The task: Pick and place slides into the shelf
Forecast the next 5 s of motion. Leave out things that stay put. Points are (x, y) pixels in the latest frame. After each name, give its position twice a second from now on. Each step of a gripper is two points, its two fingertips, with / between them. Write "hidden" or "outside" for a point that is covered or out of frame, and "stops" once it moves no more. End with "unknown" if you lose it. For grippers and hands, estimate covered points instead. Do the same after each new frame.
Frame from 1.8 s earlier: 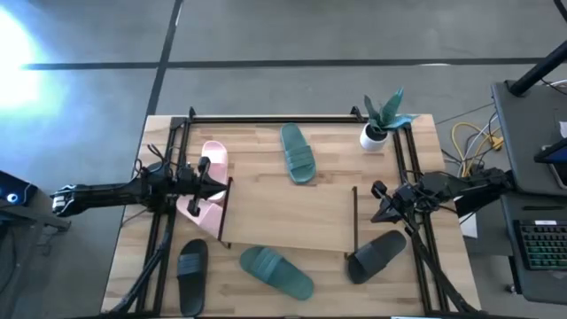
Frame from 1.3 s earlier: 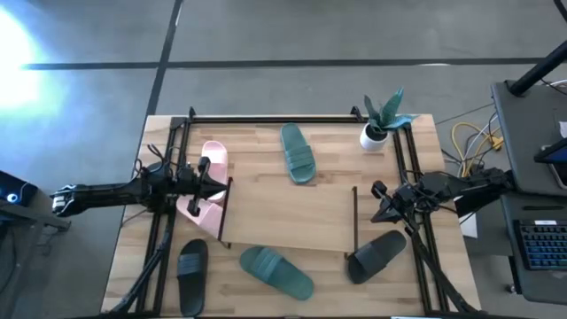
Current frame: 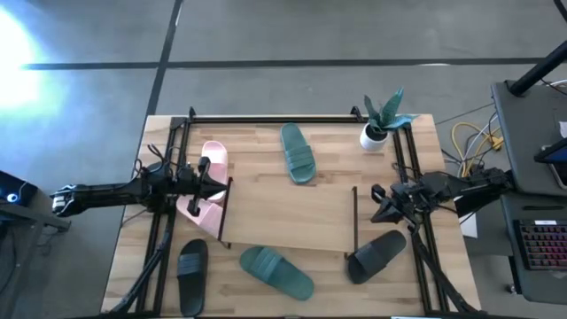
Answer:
robot's right gripper: (371, 222)/(371, 222) (373, 218)/(373, 218) (382, 183)/(382, 183) (378, 184)/(378, 184) (325, 182)/(325, 182) (311, 165)/(311, 165) (303, 153)/(305, 145) (296, 145)/(297, 138) (298, 152)/(300, 146) (296, 160)/(297, 154) (297, 167)/(298, 163)

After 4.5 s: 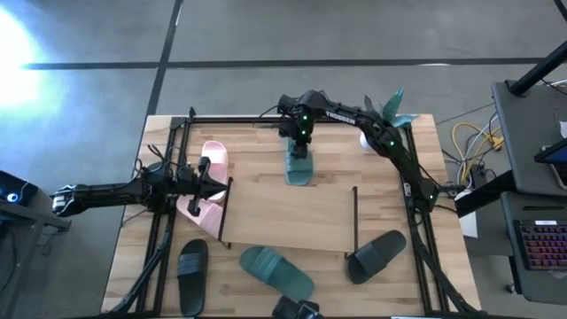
green slide sandal: (299, 154) (300, 156) (293, 138) (296, 105) (315, 121) (309, 152) (298, 170) (273, 176) (264, 191) (265, 204) (264, 213)
robot's right gripper: (296, 159)/(297, 154) (297, 167)/(298, 162) (289, 149)/(289, 149) (284, 98)/(284, 98) (314, 108)/(315, 108) (303, 143)/(303, 143) (305, 158)/(305, 158) (270, 164)/(271, 164) (265, 182)/(265, 183) (270, 195)/(270, 196) (267, 205)/(268, 210)

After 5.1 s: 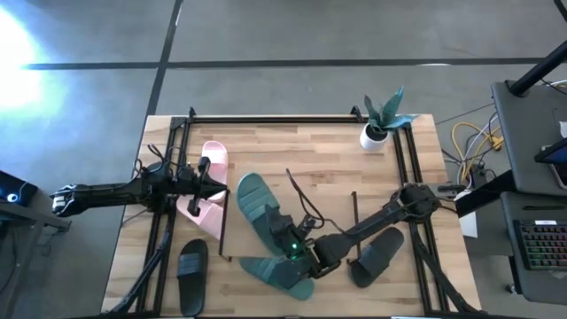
green slide sandal: (264, 214) (276, 217) (276, 217) (276, 217) (275, 217) (274, 218) (275, 217) (282, 216) (293, 223) (284, 233) (280, 230)
robot's right gripper: (266, 208)/(267, 213) (273, 202)/(278, 206) (284, 216)/(292, 214) (293, 217)/(295, 212) (290, 211)/(289, 199) (282, 207)/(281, 195) (280, 202)/(280, 195) (284, 199)/(284, 199) (307, 210)/(307, 210) (294, 220)/(295, 220) (293, 213)/(293, 213)

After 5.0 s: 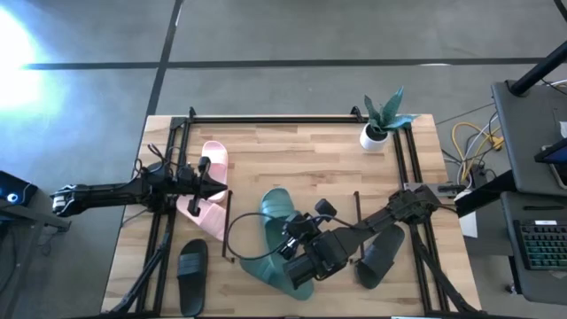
green slide sandal: (280, 230) (277, 223) (281, 222) (280, 222) (272, 224) (272, 224) (272, 224) (272, 222) (271, 220) stops
robot's left gripper: (229, 188)/(229, 188) (229, 188)/(229, 188) (229, 188)/(229, 188) (229, 188)/(229, 188) (229, 188)/(229, 188) (228, 188)/(228, 188) (229, 188)/(229, 188) (229, 188)/(229, 188) (229, 188)/(229, 188) (223, 186)/(223, 186) (206, 157)/(206, 157)
robot's right gripper: (293, 213)/(293, 213) (291, 206)/(291, 206) (294, 213)/(296, 211) (291, 224)/(299, 216) (289, 222)/(298, 213) (291, 274)/(300, 266) (299, 277)/(309, 274) (291, 255)/(301, 253) (291, 269)/(301, 265) (291, 268)/(299, 265) (290, 264)/(297, 260)

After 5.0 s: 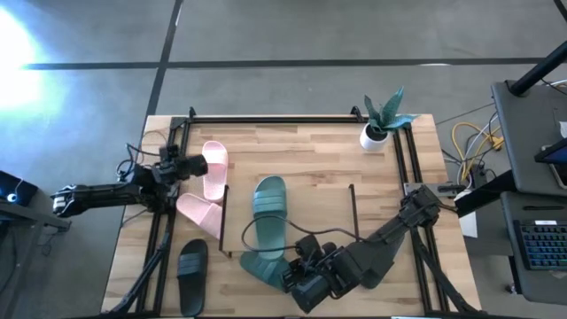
robot's left gripper: (206, 157)/(206, 157) (216, 178)/(216, 178) (209, 197)/(209, 197) (224, 201)/(224, 201) (230, 206)/(230, 206) stops
robot's right gripper: (290, 264)/(297, 260) (304, 254)/(311, 252) (312, 244)/(319, 242) (313, 234)/(319, 232) (298, 222)/(305, 220) (294, 220)/(300, 217) (290, 225)/(296, 221) (282, 222)/(288, 219) (284, 229)/(289, 225) (288, 277)/(294, 273) (272, 302)/(278, 301)

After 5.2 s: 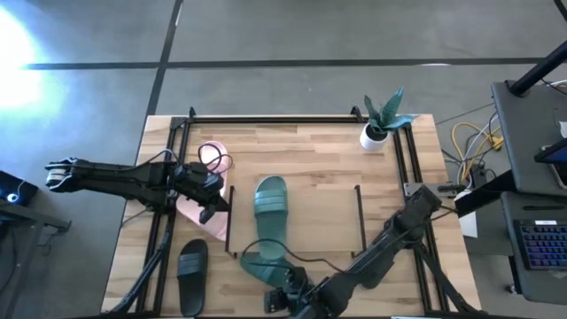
green slide sandal: (276, 272) (276, 272) (276, 272) (276, 272) (285, 298) (298, 273) (302, 238) (301, 210) (310, 212) stops
robot's right gripper: (269, 294)/(275, 293) (267, 282)/(277, 281) (263, 272)/(273, 272) (264, 270)/(268, 270) (275, 296)/(275, 296) (289, 281)/(289, 281) (286, 208)/(286, 208) (292, 206)/(292, 206) (298, 200)/(298, 200) (306, 207)/(306, 207) (306, 212)/(308, 212)

